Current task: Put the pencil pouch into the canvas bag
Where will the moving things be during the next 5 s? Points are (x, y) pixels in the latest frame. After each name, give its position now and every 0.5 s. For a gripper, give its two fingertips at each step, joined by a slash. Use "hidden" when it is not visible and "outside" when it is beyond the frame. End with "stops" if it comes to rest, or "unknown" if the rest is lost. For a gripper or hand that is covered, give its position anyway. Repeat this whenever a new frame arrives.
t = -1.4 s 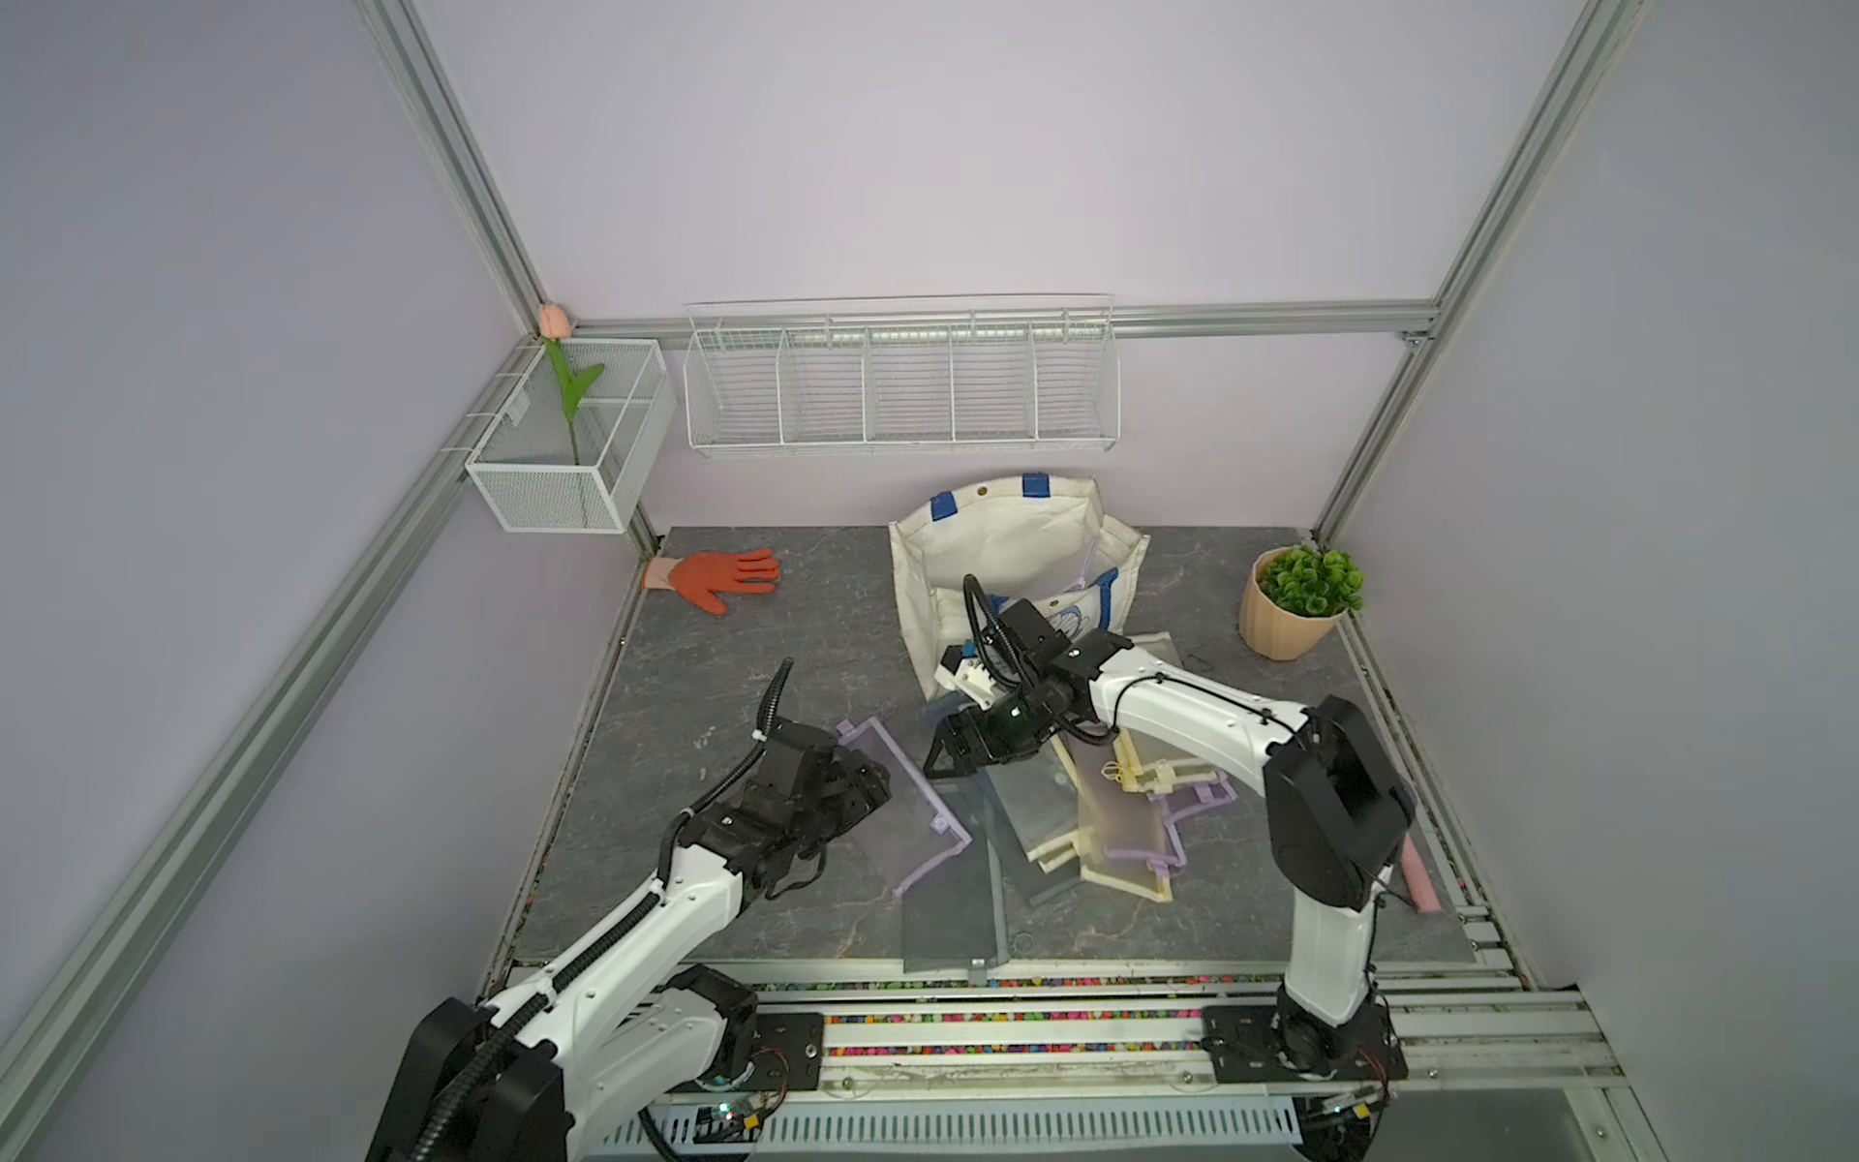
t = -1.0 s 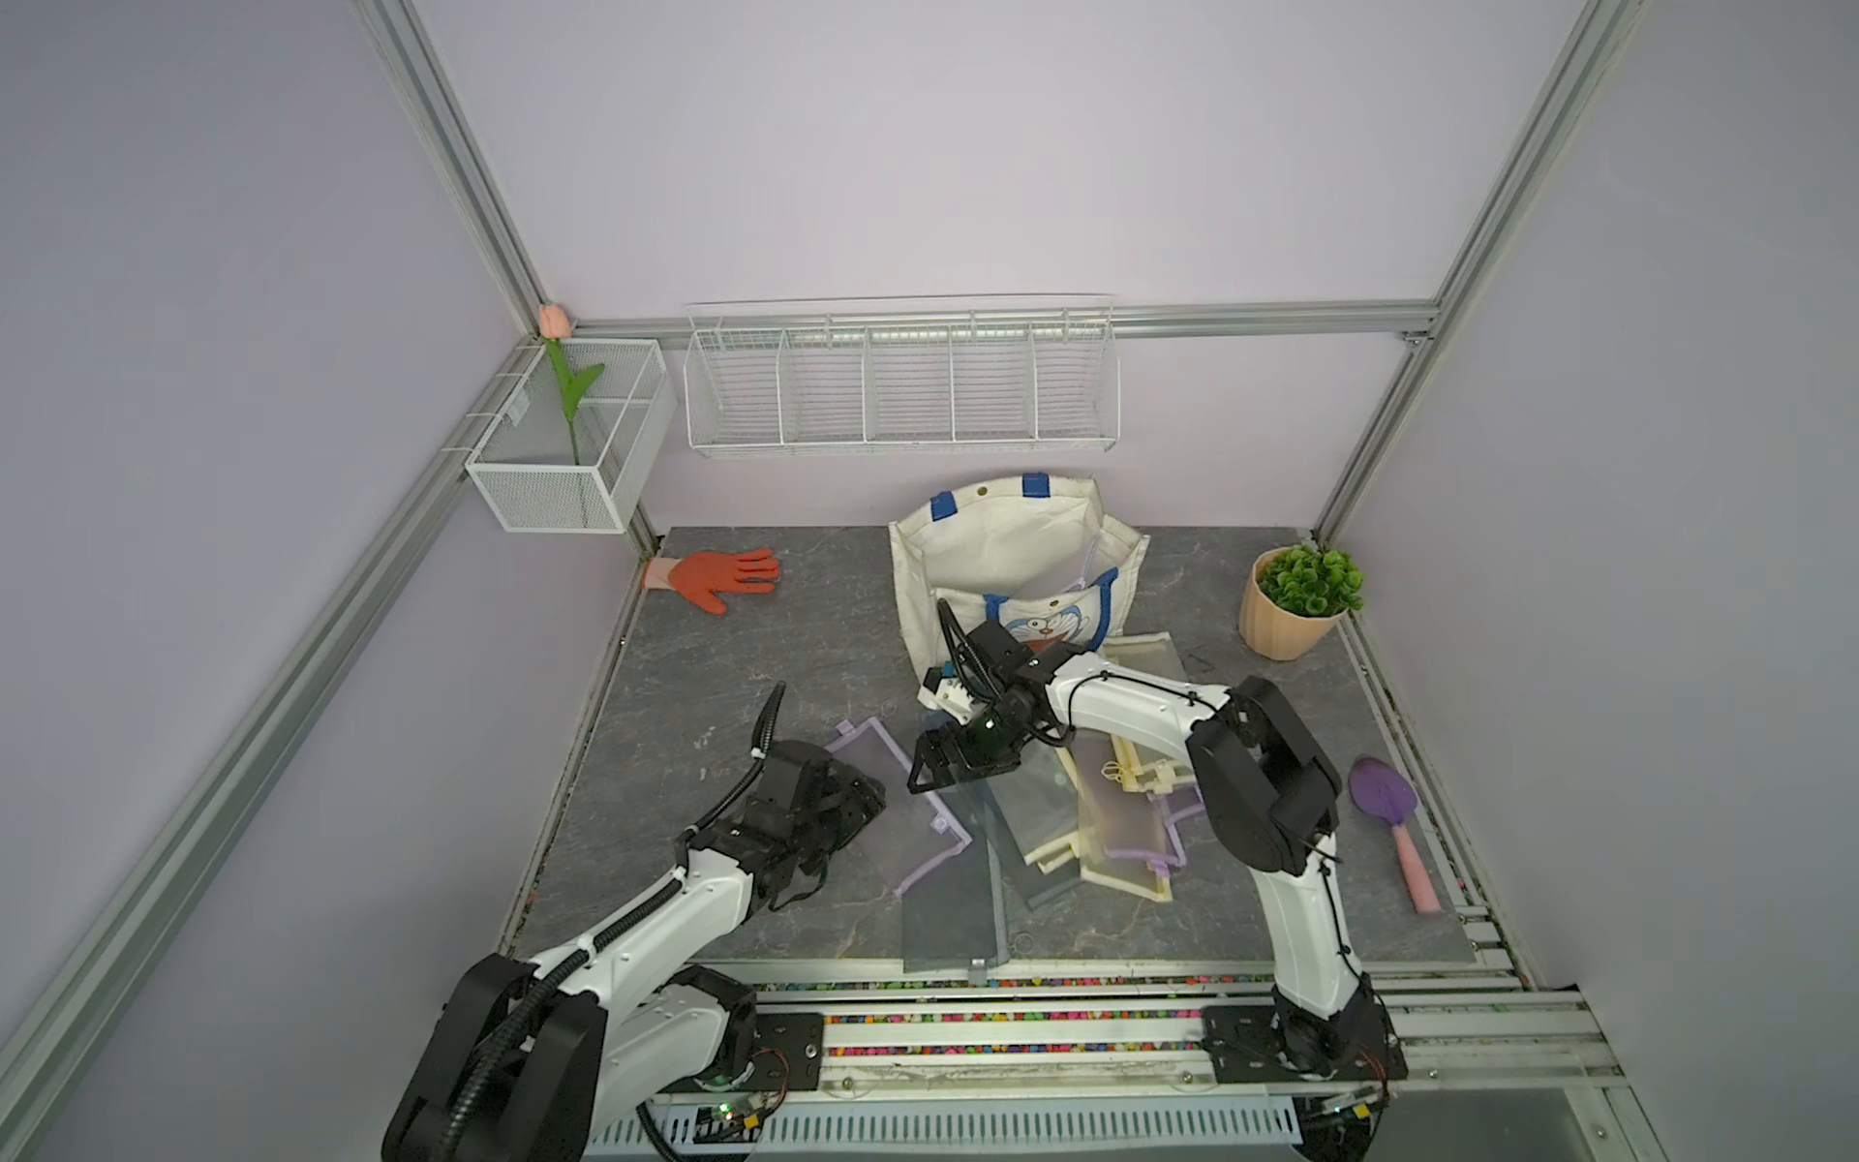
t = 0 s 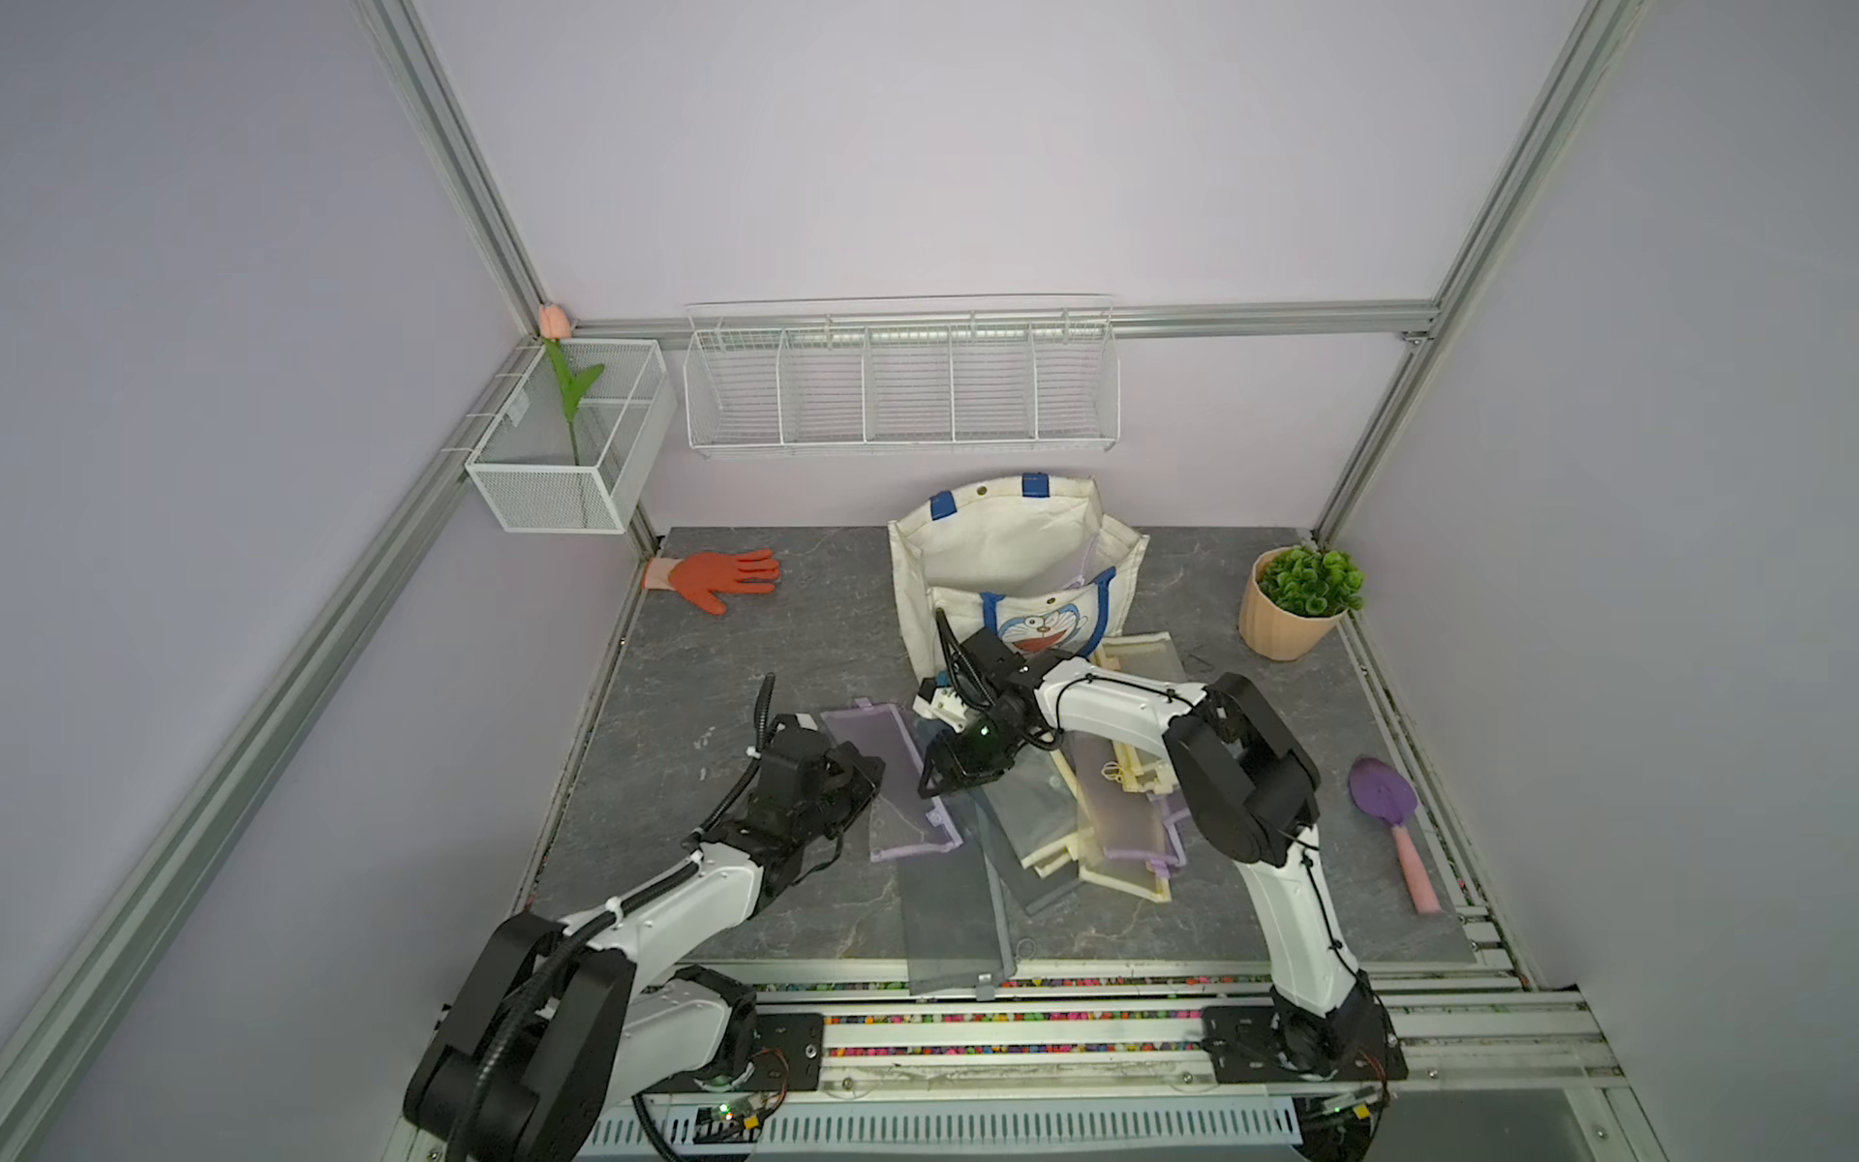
purple mesh pouch: (886, 779) (943, 649) (1000, 519) (1043, 487) (1057, 555) (1056, 558) (1051, 572) stops
robot's left gripper: (878, 766)/(879, 764) (838, 655)/(841, 654) (951, 455)/(955, 457) (1011, 475)/(1013, 478) (1013, 526)/(1015, 528) (1009, 518)/(1019, 530) (983, 541)/(1029, 567) (898, 775)/(952, 769) (884, 862)/(927, 840) stops
robot's right gripper: (920, 794)/(944, 789) (929, 738)/(972, 718) (1058, 670)/(1107, 669) (1116, 657)/(1168, 666) (1123, 656)/(1175, 666) (1123, 659)/(1175, 670) (1119, 675)/(1171, 685) (1004, 787)/(1051, 781) (961, 841)/(1007, 837) (977, 824)/(1025, 822) (963, 848)/(1010, 837)

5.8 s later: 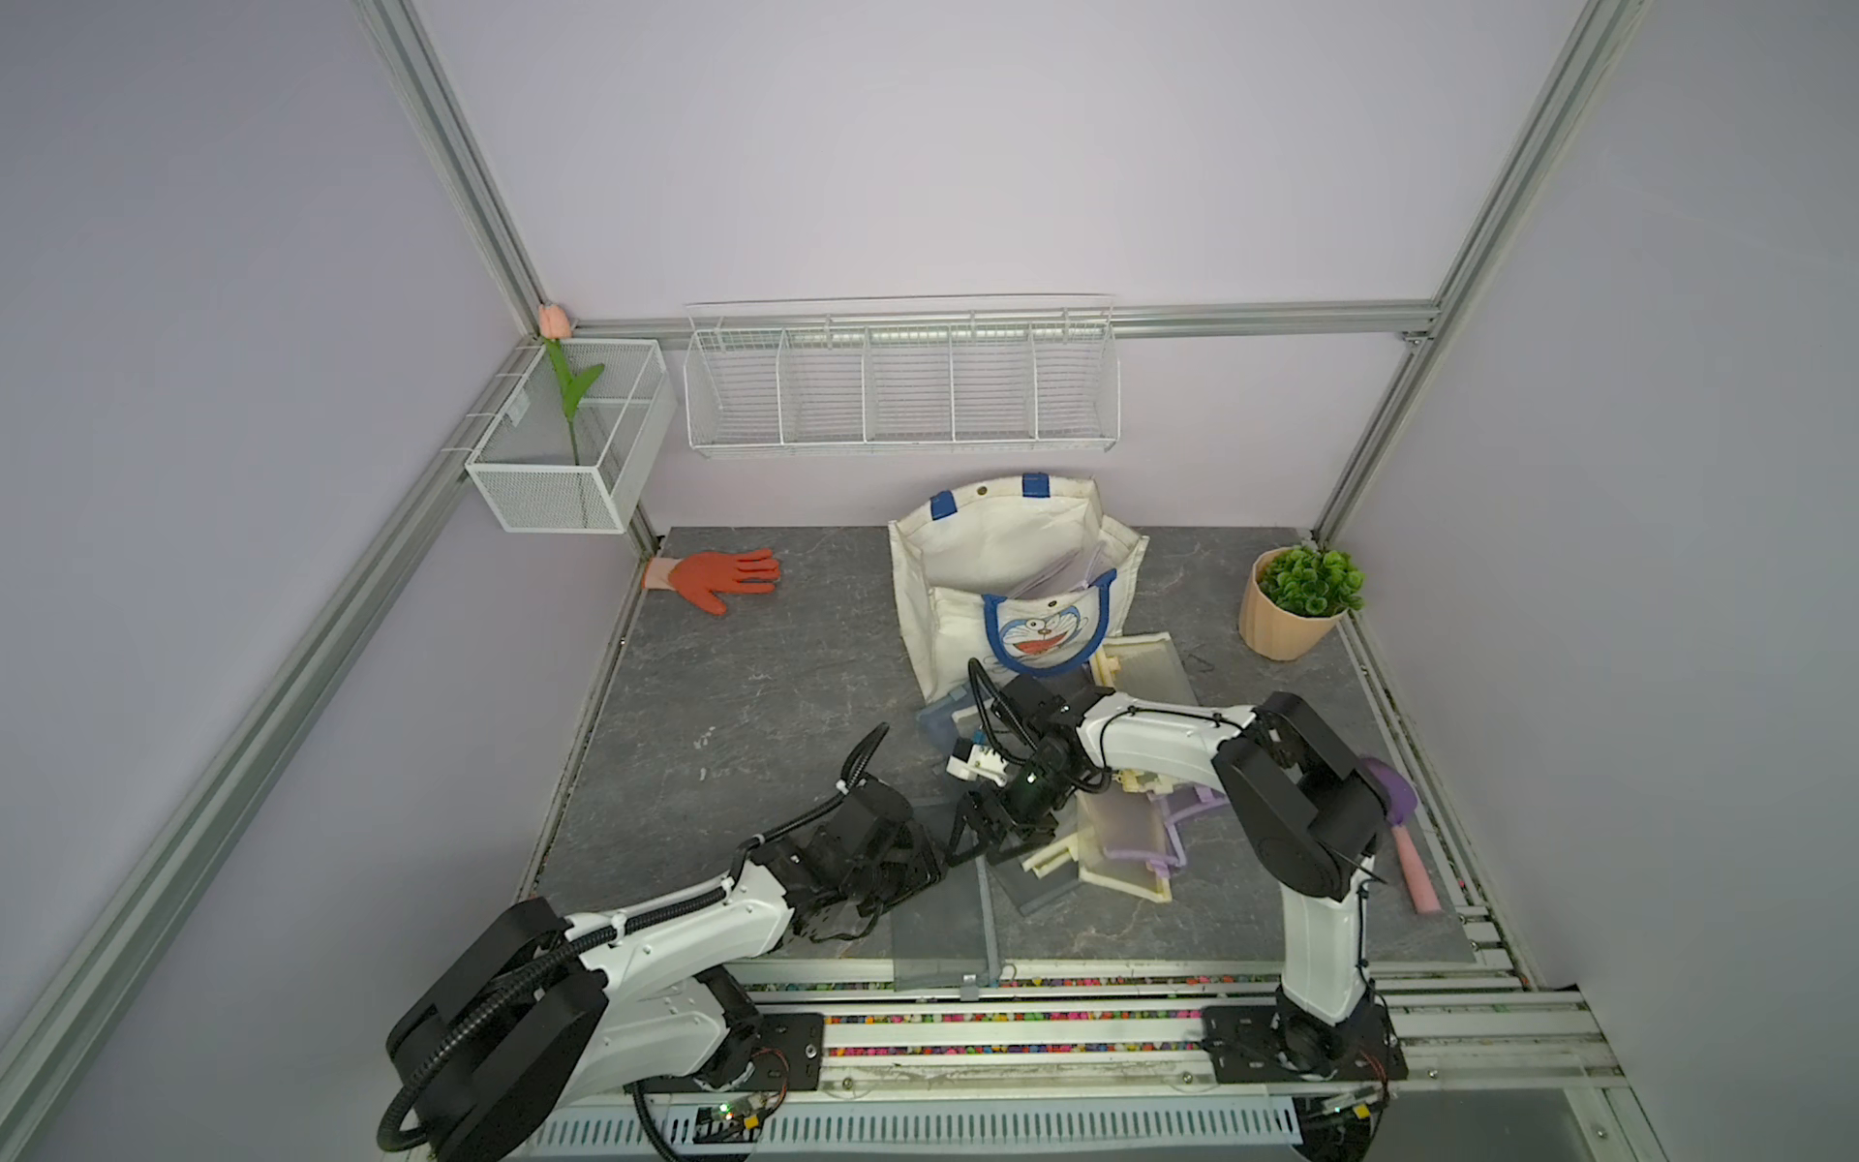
gray mesh pouch: (941, 892) (941, 892) (941, 892) (947, 866) (941, 822) (943, 787) (951, 670) (973, 505) (1011, 436) (1034, 468) (1043, 526)
robot's left gripper: (916, 876)/(949, 856) (871, 874)/(903, 853) (895, 883)/(925, 861) (920, 858)/(926, 854) (867, 796)/(909, 772) (920, 773)/(930, 771) (945, 660)/(948, 660) (985, 474)/(988, 476) (1006, 425)/(1009, 427) (1033, 486)/(1035, 489) (1032, 534)/(1033, 537)
robot's right gripper: (949, 864)/(990, 861) (955, 882)/(997, 872) (949, 899)/(988, 891) (964, 884)/(977, 881) (959, 842)/(961, 840) (953, 810)/(955, 809) (993, 763)/(1028, 744) (1083, 717)/(1130, 711) (1111, 708)/(1162, 709) (1135, 705)/(1187, 712) (1138, 705)/(1191, 713)

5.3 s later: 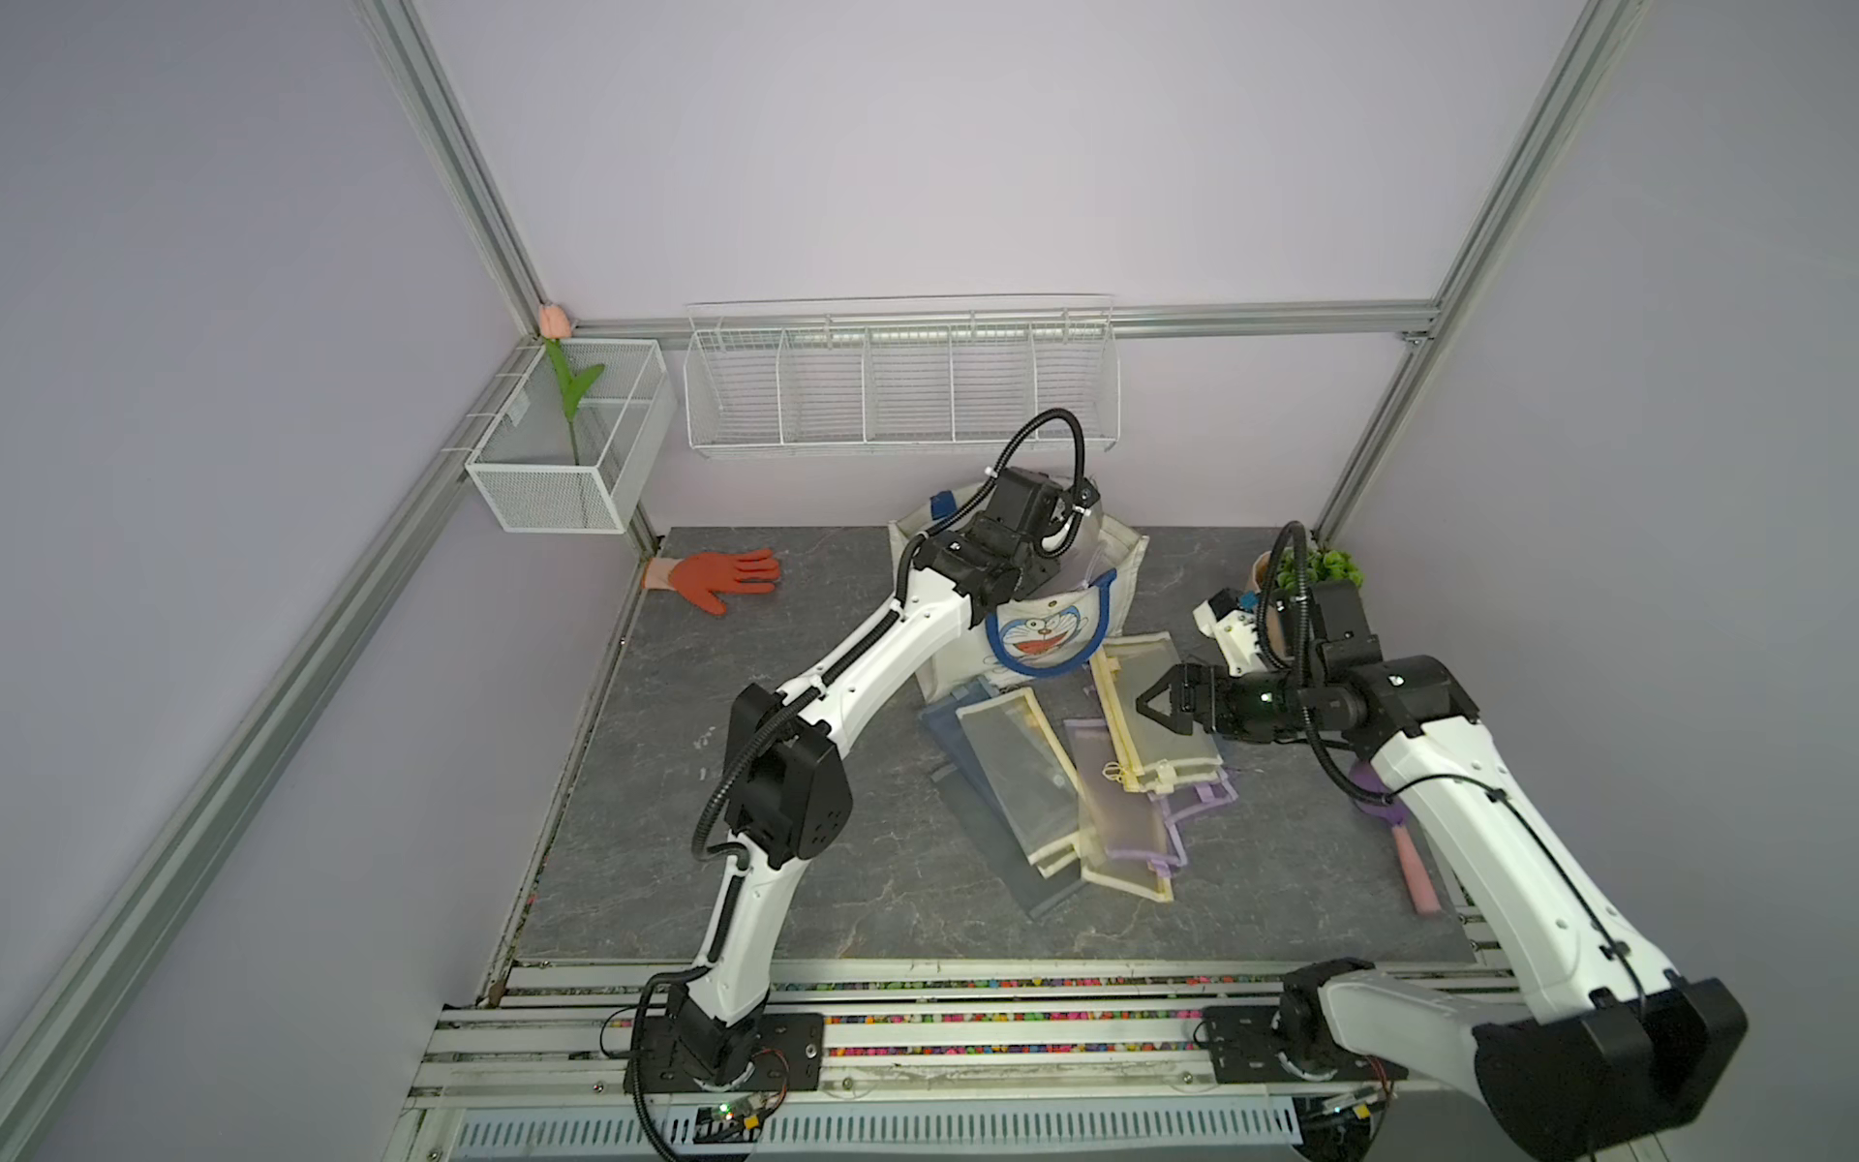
yellow mesh pouch: (1022, 770) (1022, 770) (1022, 770) (1022, 773) (1021, 778) (1015, 786) (1010, 794) (995, 749) (994, 593) (1024, 456) (1059, 527)
robot's left gripper: (1025, 537)/(1029, 541) (1028, 515)/(1049, 535) (960, 688)/(1008, 693) (980, 718)/(1003, 706) (969, 756)/(992, 741) (971, 767)/(993, 752) (961, 791)/(981, 776) (983, 755)/(985, 754) (970, 608)/(973, 609) (1023, 446)/(1026, 448) (1032, 523)/(1034, 526)
robot's right gripper: (1139, 705)/(1192, 713) (1135, 705)/(1189, 714) (1079, 730)/(1132, 736) (1032, 746)/(1072, 753) (1030, 756)/(1057, 760) (1029, 771)/(1054, 773) (1026, 785)/(1049, 785) (1020, 784)/(1058, 783) (1048, 736)/(1099, 725) (1077, 727)/(1130, 723) (1084, 726)/(1138, 725)

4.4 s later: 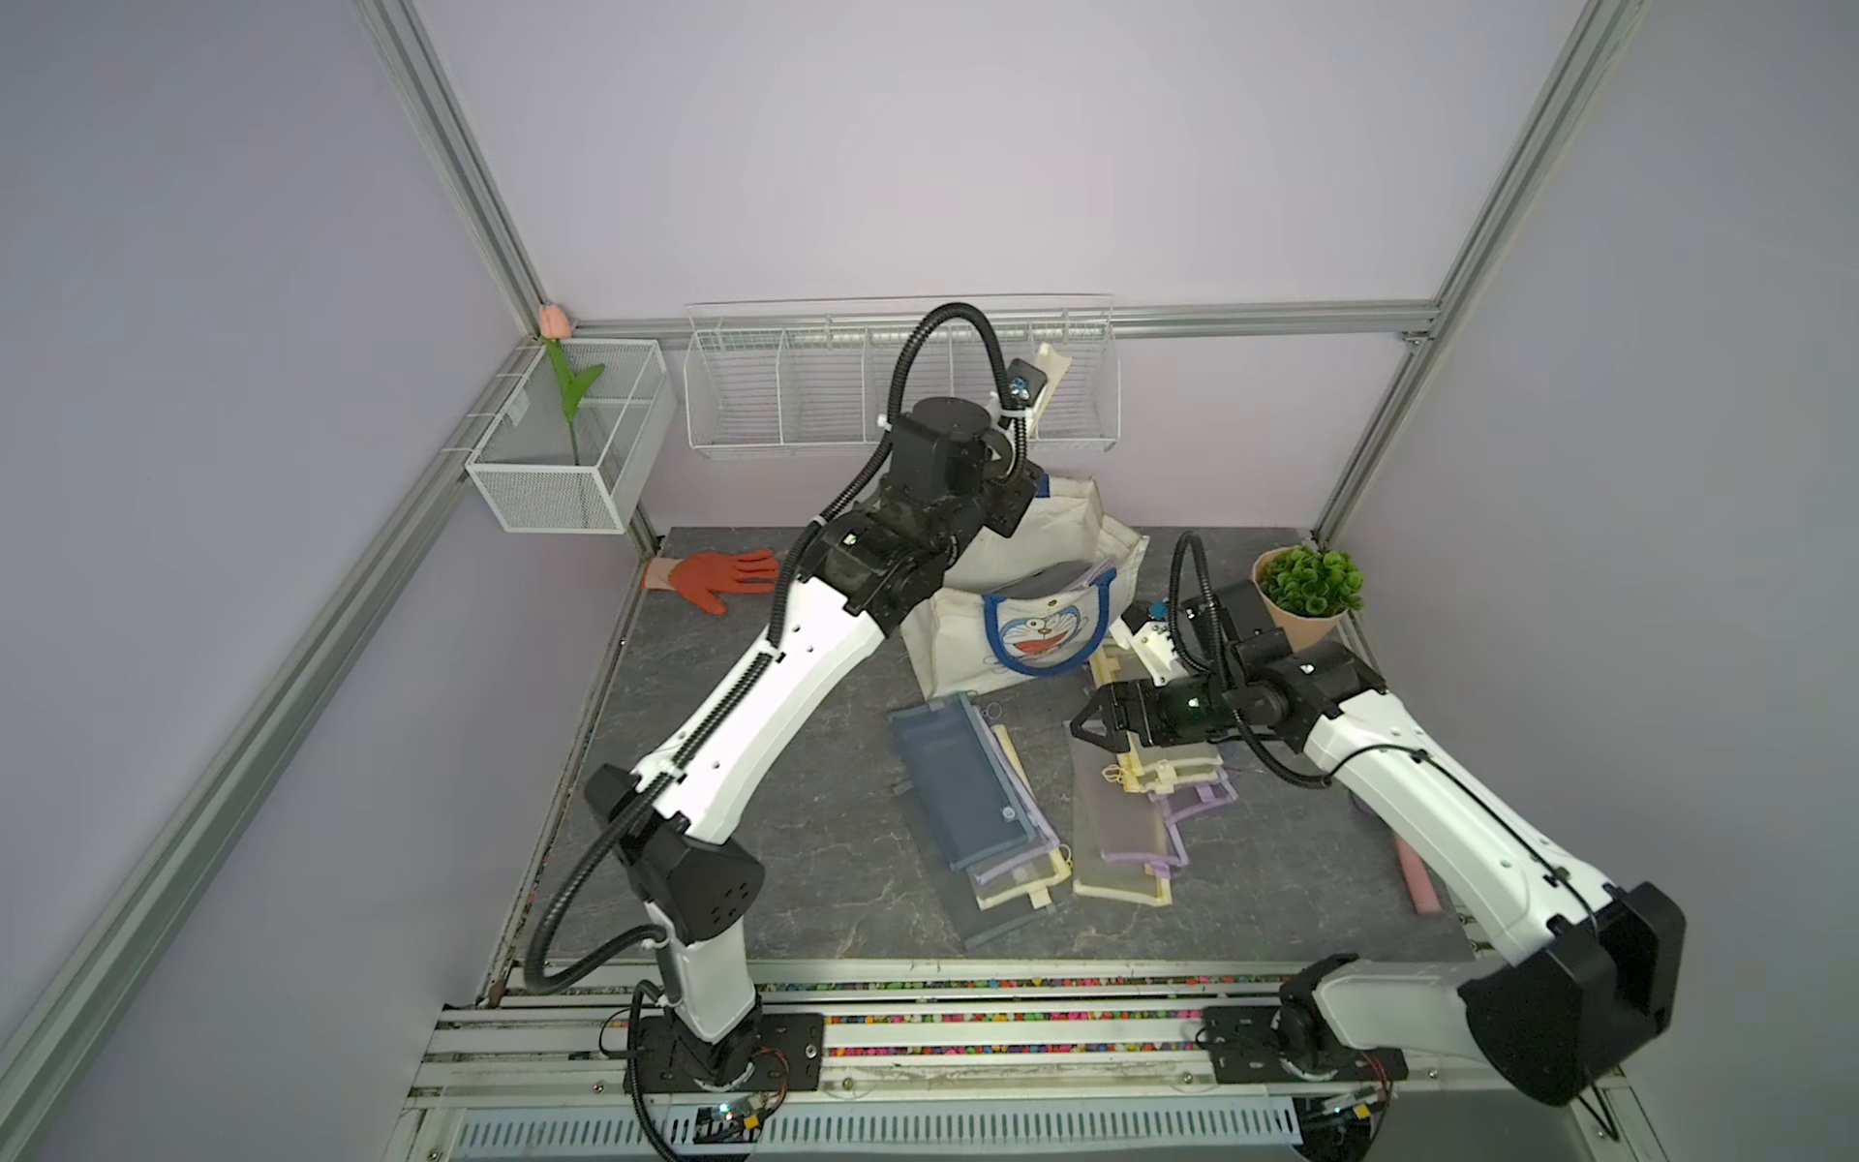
yellow mesh pouch: (1014, 439) (1062, 522) (1046, 546) (1045, 546) (1029, 559) stops
blue mesh pouch: (964, 779) (964, 779) (964, 779) (964, 779) (964, 779) (964, 779) (963, 779) (956, 779) (929, 773) (892, 720) (895, 570)
robot's left gripper: (1012, 442)/(1015, 444) (1034, 506)/(1036, 509) (1030, 529)/(1032, 533) (1038, 529)/(1055, 549) (938, 660)/(1007, 673) (878, 777)/(920, 748) (907, 775)/(941, 748) (923, 774)/(942, 758) (913, 760)/(915, 759) (878, 704)/(881, 703) (879, 555)/(883, 555)
robot's right gripper: (1073, 729)/(1126, 724) (1084, 726)/(1138, 724) (1083, 727)/(1137, 725) (1087, 725)/(1142, 724) (1058, 742)/(1112, 739) (986, 791)/(1028, 786) (975, 795)/(1014, 790) (972, 801)/(1007, 795) (966, 807)/(1000, 801) (970, 778)/(1013, 763) (999, 739)/(1047, 723)

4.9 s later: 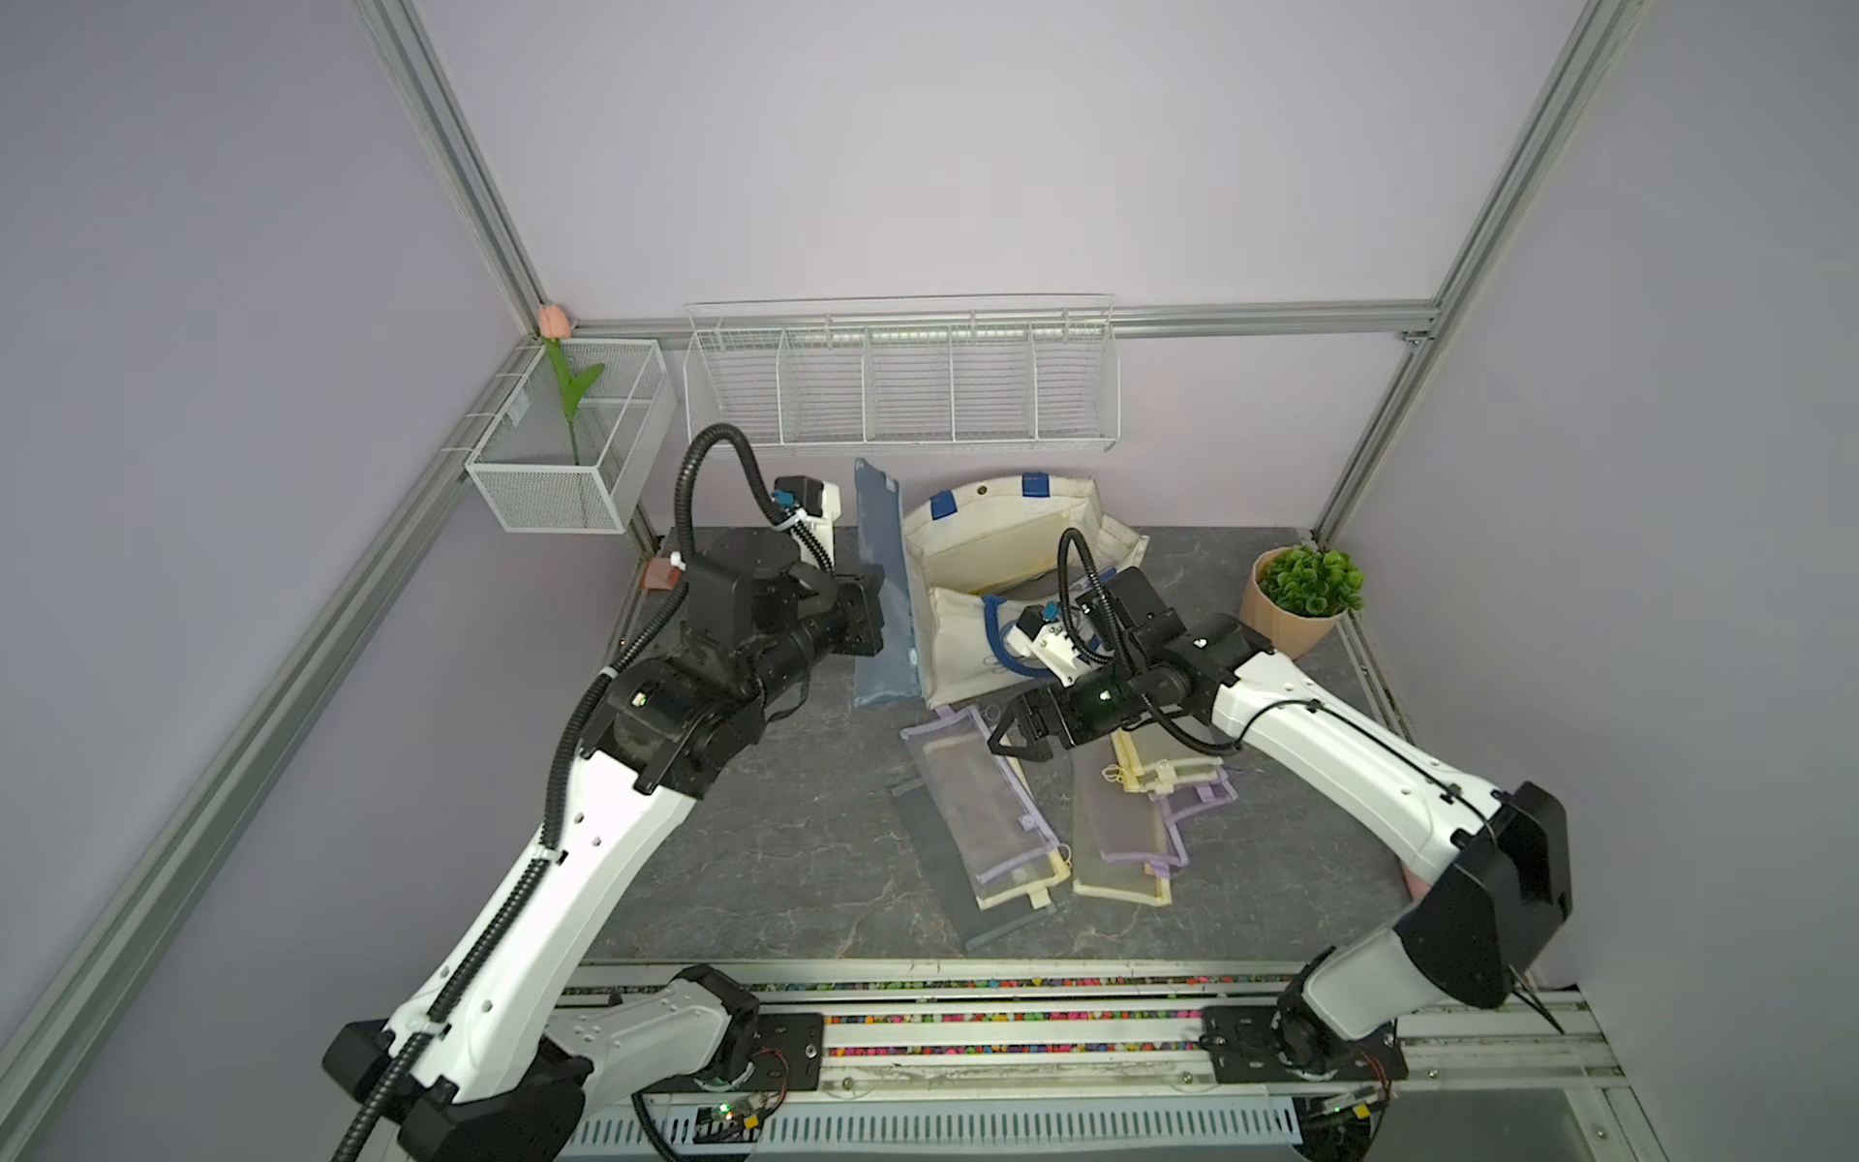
blue mesh pouch: (883, 584) (972, 481) (1035, 489) (1037, 550) (1039, 549) (1044, 542) (1043, 559) (1032, 577) (1022, 590) stops
robot's left gripper: (876, 572)/(879, 572) (957, 434)/(961, 435) (1011, 492)/(1014, 494) (1014, 526)/(1016, 528) (1018, 564)/(1020, 566) (1023, 552)/(1024, 554) (1027, 554)/(1028, 556) (1007, 521)/(1036, 550) (921, 669)/(981, 674) (933, 778)/(972, 754) (925, 796)/(956, 771)
robot's right gripper: (992, 746)/(1040, 728) (1062, 696)/(1112, 695) (1092, 697)/(1143, 701) (1094, 698)/(1146, 703) (1094, 702)/(1146, 708) (1094, 704)/(1145, 710) (1093, 704)/(1145, 711) (1093, 703)/(1144, 710) (1038, 751)/(1090, 754) (991, 778)/(1031, 777) (981, 792)/(1013, 789)

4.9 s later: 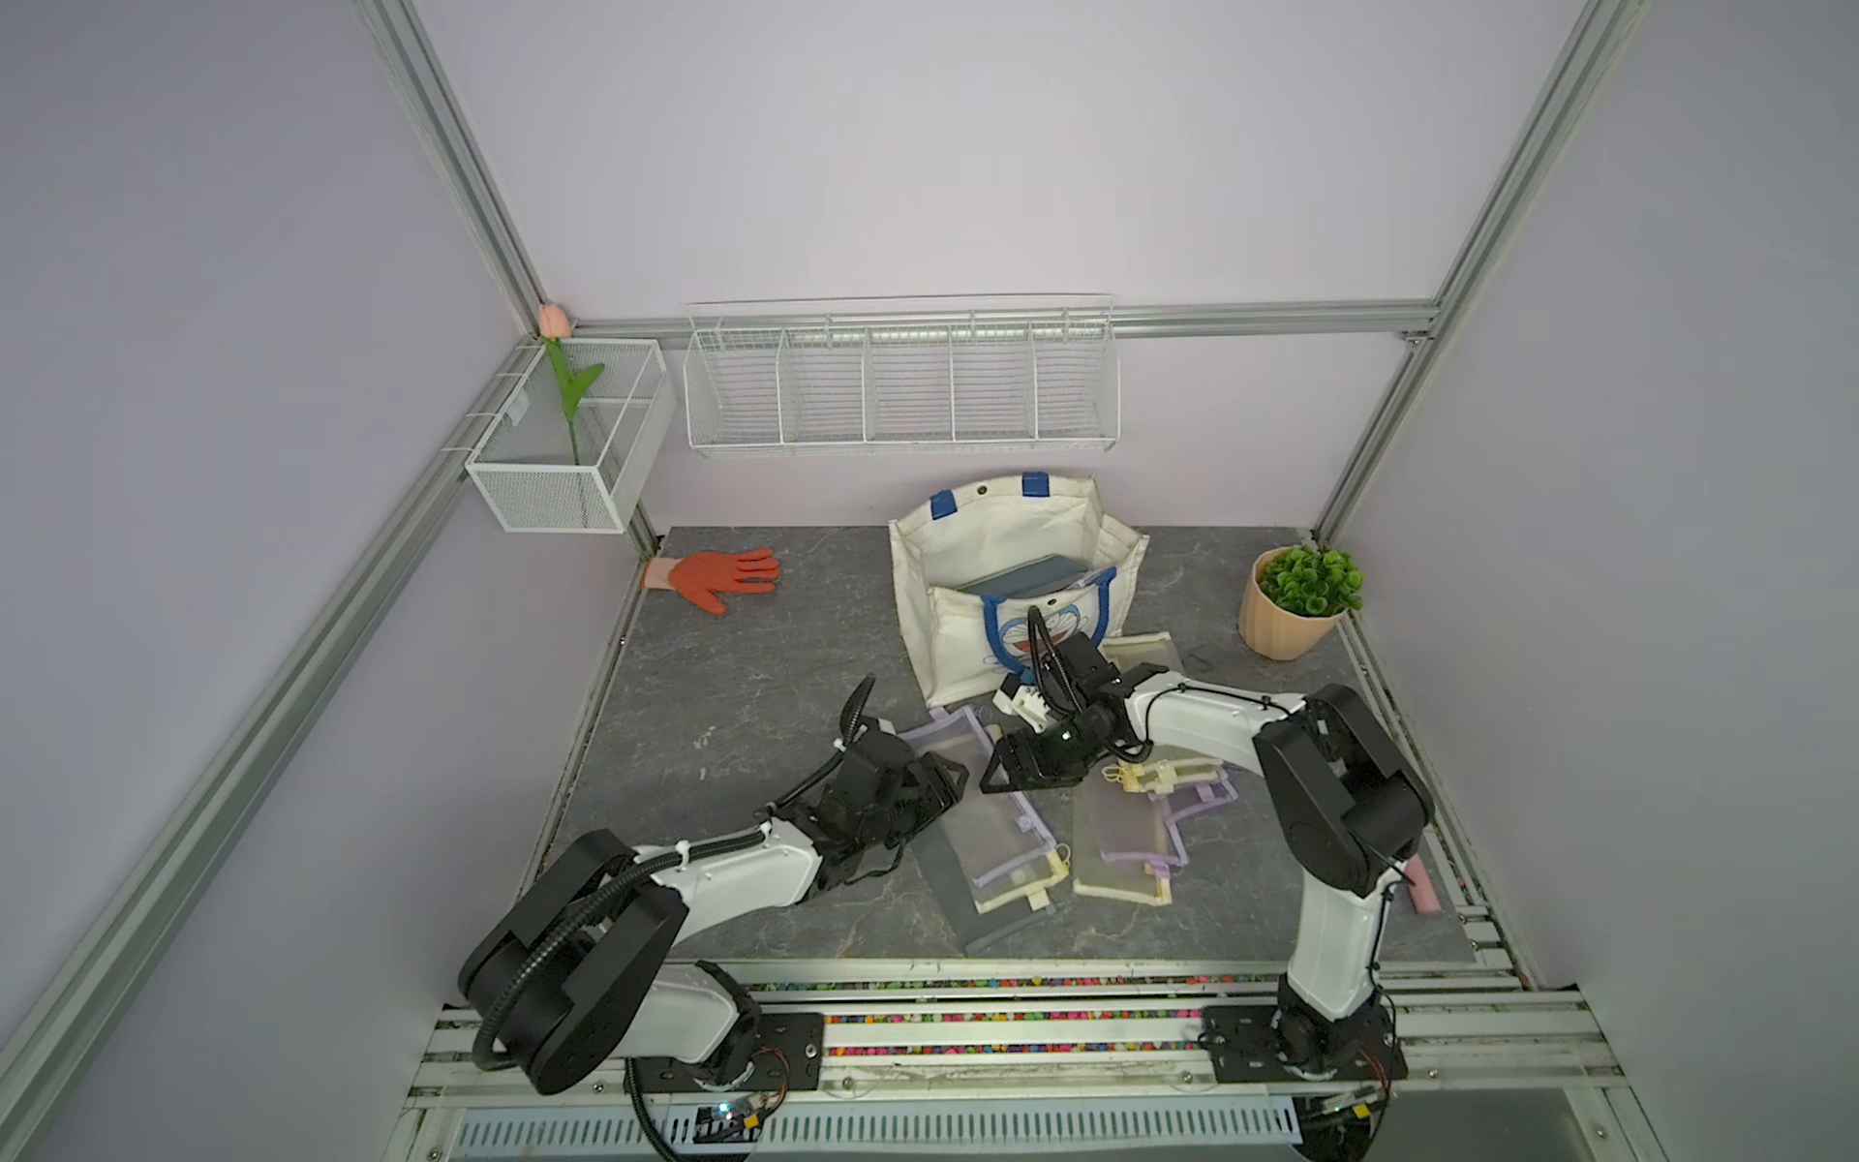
purple mesh pouch: (982, 796) (965, 798) (945, 786) (916, 686) (979, 455) (1018, 505) (1037, 559) (1035, 575) stops
robot's left gripper: (932, 799)/(964, 772) (910, 819)/(938, 795) (928, 801)/(929, 799) (888, 694)/(891, 693) (962, 453)/(965, 455) (1015, 492)/(1017, 495) (1005, 534)/(1008, 539) (989, 502)/(1022, 531) (905, 715)/(960, 717) (930, 804)/(969, 782) (936, 823)/(960, 802)
robot's right gripper: (982, 789)/(1018, 786) (980, 800)/(1003, 797) (974, 814)/(997, 810) (981, 765)/(1021, 747) (1056, 714)/(1106, 710) (1086, 710)/(1137, 711) (1087, 709)/(1139, 711) (1087, 709)/(1139, 711) (1043, 756)/(1094, 757) (1003, 795)/(1046, 796) (998, 800)/(1028, 800)

